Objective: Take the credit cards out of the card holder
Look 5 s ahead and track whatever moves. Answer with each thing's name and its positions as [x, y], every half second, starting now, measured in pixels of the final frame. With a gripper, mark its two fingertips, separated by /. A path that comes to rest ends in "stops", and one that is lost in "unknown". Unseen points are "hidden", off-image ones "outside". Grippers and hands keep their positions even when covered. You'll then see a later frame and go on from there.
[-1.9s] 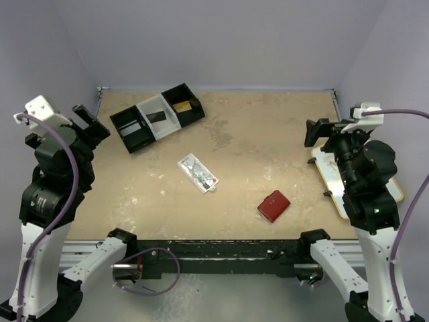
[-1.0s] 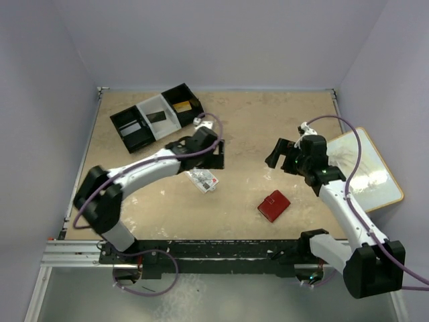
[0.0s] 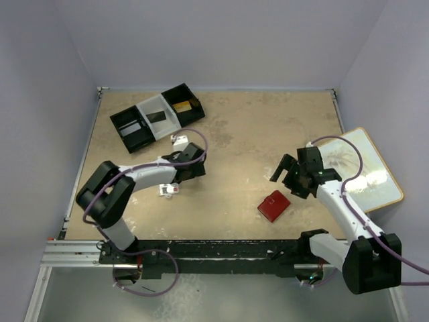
black and white three-compartment tray: [158, 118] [158, 118] [158, 118] [158, 118] [158, 118] [158, 118] [158, 118] [158, 118] [158, 118] [167, 119] [192, 132]
flat clear plastic packet: [168, 176] hidden [153, 178] [128, 195] [118, 201] stops
robot's left gripper: [179, 177]/[199, 172] [168, 185]/[188, 178] [184, 164]/[203, 161] [147, 177]/[165, 166] [150, 165]/[168, 155] [162, 129]/[177, 122] [168, 119]/[182, 114] [170, 123]/[181, 120] [175, 122]/[180, 121] [184, 127]/[189, 126] [208, 143]/[213, 142]
robot's right gripper: [272, 179]/[291, 191] [275, 187]/[294, 199] [276, 187]/[295, 201] [273, 187]/[292, 200] [272, 185]/[291, 197] [272, 179]/[292, 190] stops

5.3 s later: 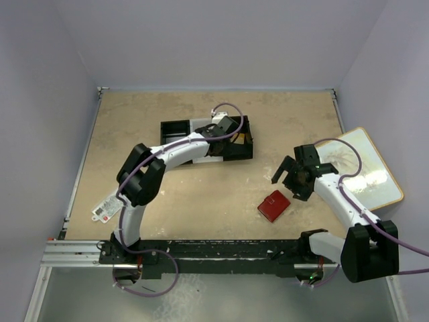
red card holder: [274, 205] [267, 211] [268, 219] [266, 218] [255, 215] [211, 209] stops
robot's left gripper: [219, 153]/[226, 152] [211, 149]/[226, 147] [185, 172]/[201, 167] [180, 177]/[197, 172] [177, 180]/[194, 175] [176, 180]/[193, 175] [165, 184]/[181, 176] [138, 187]/[151, 173] [133, 188]/[146, 175] [142, 185]/[156, 174] [146, 185]/[161, 174]
robot's right gripper: [274, 182]/[293, 195] [258, 188]/[272, 197] [258, 192]/[279, 199] [252, 212]/[274, 214] [246, 208]/[254, 207] [205, 192]/[211, 193] [204, 195]/[219, 195] [196, 200]/[211, 195] [201, 200]/[209, 197] [207, 195]/[207, 195] [194, 190]/[194, 190]

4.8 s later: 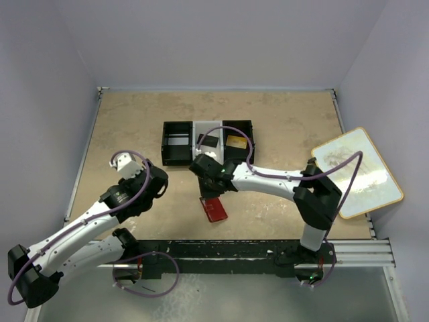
robot's left gripper: [146, 185]/[161, 174] [148, 183]/[163, 173] [166, 183]/[183, 175] [181, 195]/[191, 191] [188, 201]/[197, 196] [193, 206]/[201, 202] [201, 210]/[210, 206] [202, 206]/[209, 204] stops
robot's right gripper: [204, 197]/[204, 197] [208, 192]/[208, 192] [223, 192]/[229, 192] [209, 204]/[215, 202] [212, 206]/[219, 204] [211, 208]/[216, 207] [215, 207]/[216, 207] [224, 201]/[225, 201] [214, 201]/[219, 200] [213, 202]/[220, 201] [215, 205]/[222, 204]

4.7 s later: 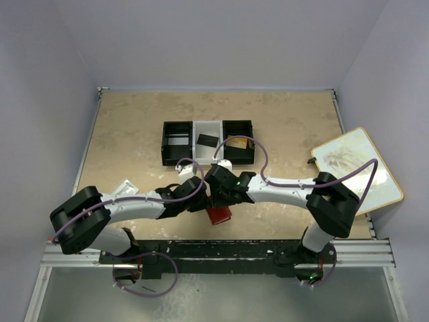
red card holder: [219, 209] [219, 208] [219, 208] [219, 208] [219, 208] [219, 206] [215, 200] [207, 201] [208, 203] [212, 206] [214, 207]
robot's left gripper: [204, 204]/[209, 203] [204, 204]/[209, 203] [205, 204]/[209, 203] [205, 203]/[209, 202] [205, 203]/[209, 202] [204, 203]/[209, 202] [176, 196]/[196, 189] [162, 195]/[182, 186] [179, 195]/[197, 190] [198, 200]/[214, 198] [205, 204]/[218, 203]
robot's right gripper: [214, 204]/[221, 203] [218, 204]/[222, 203] [225, 201]/[225, 201] [235, 199]/[238, 199] [230, 200]/[232, 200] [231, 202]/[231, 202] [221, 190]/[221, 190] [211, 191]/[211, 191] [233, 204]/[233, 204] [236, 209]/[236, 209] [237, 209]/[237, 209]

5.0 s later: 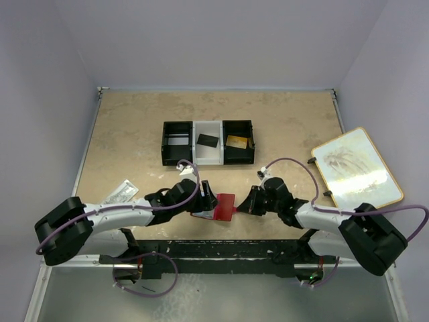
robot's left gripper: [205, 204]/[219, 203] [215, 205]/[227, 204] [218, 206]/[230, 205] [214, 204]/[226, 202] [199, 202]/[214, 201] [199, 204]/[213, 203] [202, 204]/[215, 204] [205, 204]/[218, 203] [206, 202]/[219, 202] [204, 205]/[219, 207] [200, 203]/[217, 206]
robot's right gripper: [237, 208]/[237, 208] [238, 200]/[244, 201] [229, 194]/[229, 194] [229, 204]/[230, 204] stops

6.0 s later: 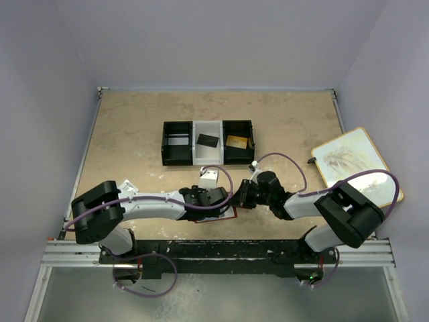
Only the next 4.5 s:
red card holder: [215, 207] [217, 207] [220, 207] [220, 208] [220, 208] [220, 208] [220, 208] [221, 209] stops
robot's left gripper: [202, 207]/[215, 209] [208, 204]/[222, 207] [210, 203]/[224, 206] [181, 194]/[198, 192] [162, 197]/[178, 191] [163, 198]/[179, 192] [168, 198]/[184, 192] [185, 201]/[199, 198] [209, 211]/[221, 211] [221, 212]/[227, 213]
robot's right gripper: [227, 202]/[228, 203] [227, 202]/[228, 203] [232, 201]/[236, 202] [223, 196]/[230, 196] [205, 209]/[218, 207] [207, 207]/[221, 204] [208, 208]/[217, 207] [214, 205]/[218, 205] [216, 204]/[220, 205] [218, 204]/[223, 205]

